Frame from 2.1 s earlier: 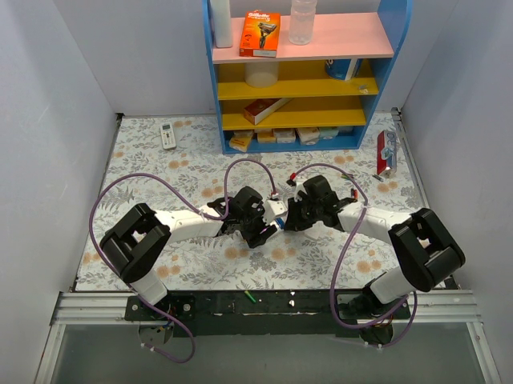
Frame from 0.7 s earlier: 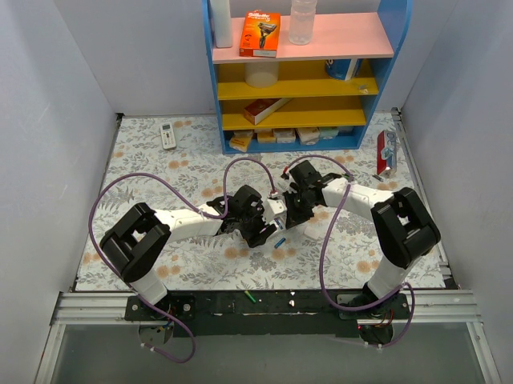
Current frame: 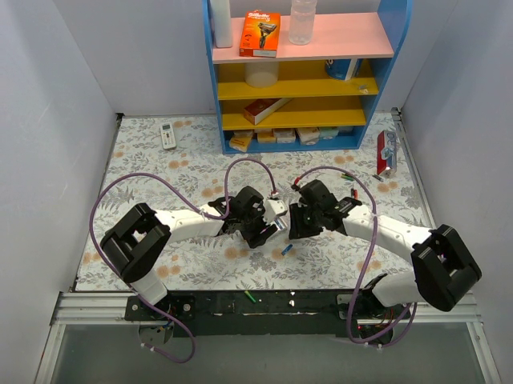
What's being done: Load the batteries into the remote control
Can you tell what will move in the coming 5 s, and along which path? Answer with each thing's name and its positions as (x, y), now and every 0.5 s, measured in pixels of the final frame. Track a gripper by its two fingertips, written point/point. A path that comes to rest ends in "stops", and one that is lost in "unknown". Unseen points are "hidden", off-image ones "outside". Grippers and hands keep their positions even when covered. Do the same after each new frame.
white remote control: (266, 230) (254, 225) (244, 221) hidden hidden hidden hidden (255, 229) (259, 232) stops
blue battery: (286, 249) (286, 249) (286, 249) (286, 249) hidden hidden hidden (292, 211) (284, 218) (277, 221) (275, 225)
robot's left gripper: (256, 229)/(263, 242) (245, 227)/(254, 240) (228, 217)/(240, 229) (199, 194)/(216, 201) (193, 191)/(211, 196) (196, 191)/(213, 197) (219, 207)/(233, 216) (245, 230)/(256, 242) (250, 231)/(260, 245) stops
robot's right gripper: (290, 236)/(298, 234) (294, 240)/(301, 237) (289, 235)/(293, 228) (289, 253)/(290, 242) (287, 253)/(287, 245) (283, 251)/(283, 251) (292, 223)/(292, 223) (294, 213)/(294, 213) (284, 221)/(284, 221) (276, 218)/(276, 218) (276, 223)/(276, 223)

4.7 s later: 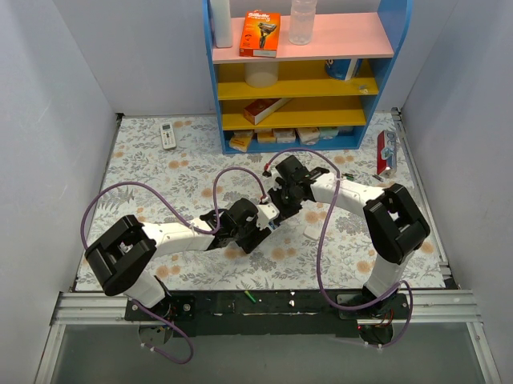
robot's right gripper: (276, 221)/(276, 221) (275, 224)/(275, 224) (277, 225)/(277, 225) (276, 227)/(278, 226) (275, 225)/(279, 223) (282, 223)/(286, 220) (281, 230)/(283, 229) stops

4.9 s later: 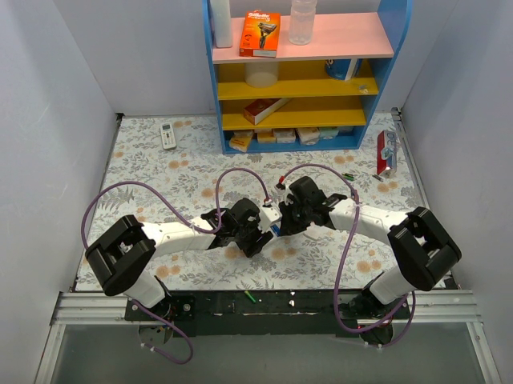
robot's left gripper: (252, 238)/(260, 250) (252, 238)/(260, 250) (252, 238)/(260, 250) (252, 238)/(260, 250) (243, 231)/(258, 254) (232, 221)/(250, 243) (227, 205)/(249, 225) (212, 196)/(239, 211) (209, 195)/(236, 208) stops
robot's right gripper: (281, 232)/(281, 232) (280, 231)/(280, 231) (276, 225)/(276, 225) (287, 209)/(295, 206) (310, 228)/(327, 229) (308, 229)/(327, 229) (301, 225)/(320, 223) (306, 233)/(325, 231) (309, 241)/(328, 238) (309, 239)/(327, 236) (311, 237)/(324, 234)

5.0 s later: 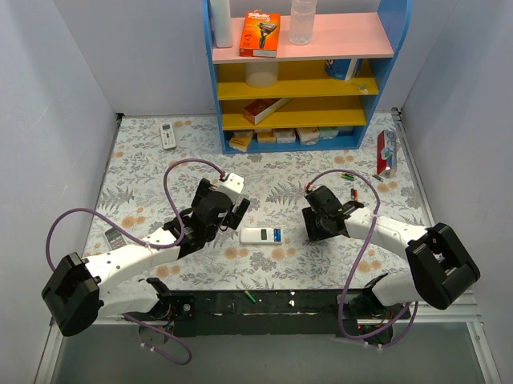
robot's left gripper: (208, 194)/(236, 208) (202, 190)/(231, 201) (188, 185)/(219, 191) (181, 182)/(214, 185) stops
robot's right gripper: (311, 237)/(324, 234) (298, 233)/(307, 224) (284, 237)/(285, 224) (284, 243)/(284, 230) (283, 240)/(283, 227) (282, 238)/(282, 225) (282, 239)/(281, 226) (281, 242)/(280, 228) (281, 242)/(279, 229) (279, 244)/(278, 231) (278, 248)/(277, 232)

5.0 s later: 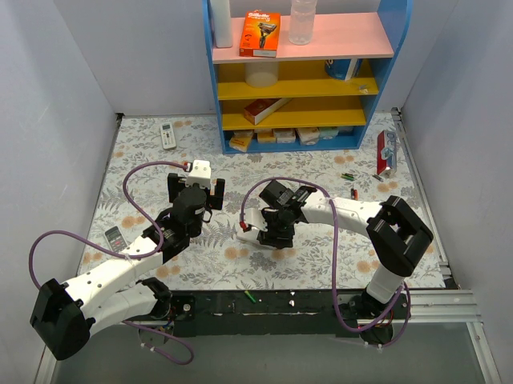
robot's left gripper: (183, 182)/(215, 186) (183, 182)/(215, 186) (192, 189)/(223, 191) (204, 202)/(234, 201) (205, 204)/(234, 205) (201, 200)/(230, 201) stops
robot's right gripper: (278, 248)/(277, 232) (276, 243)/(277, 228) (277, 238)/(291, 218) (280, 244)/(295, 227) (283, 245)/(293, 231) (285, 248)/(294, 234) (284, 250)/(292, 235) (286, 247)/(290, 240) (283, 245)/(291, 230) (283, 250)/(287, 230) (284, 249)/(287, 231)

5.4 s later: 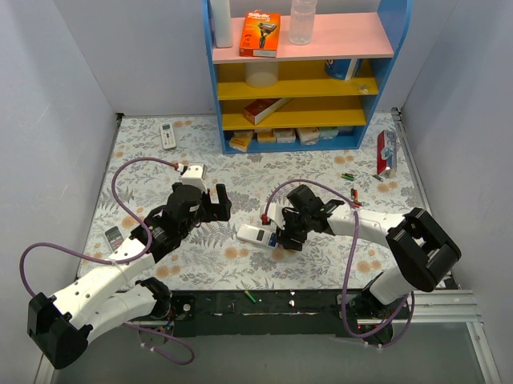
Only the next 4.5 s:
robot's right gripper: (284, 247)/(286, 231) (281, 246)/(282, 231) (281, 239)/(282, 236) (285, 236)/(289, 231) (283, 230)/(290, 227) (274, 229)/(279, 228) (276, 228)/(281, 227) (279, 227)/(281, 226) (279, 235)/(281, 234) (280, 232)/(280, 232)

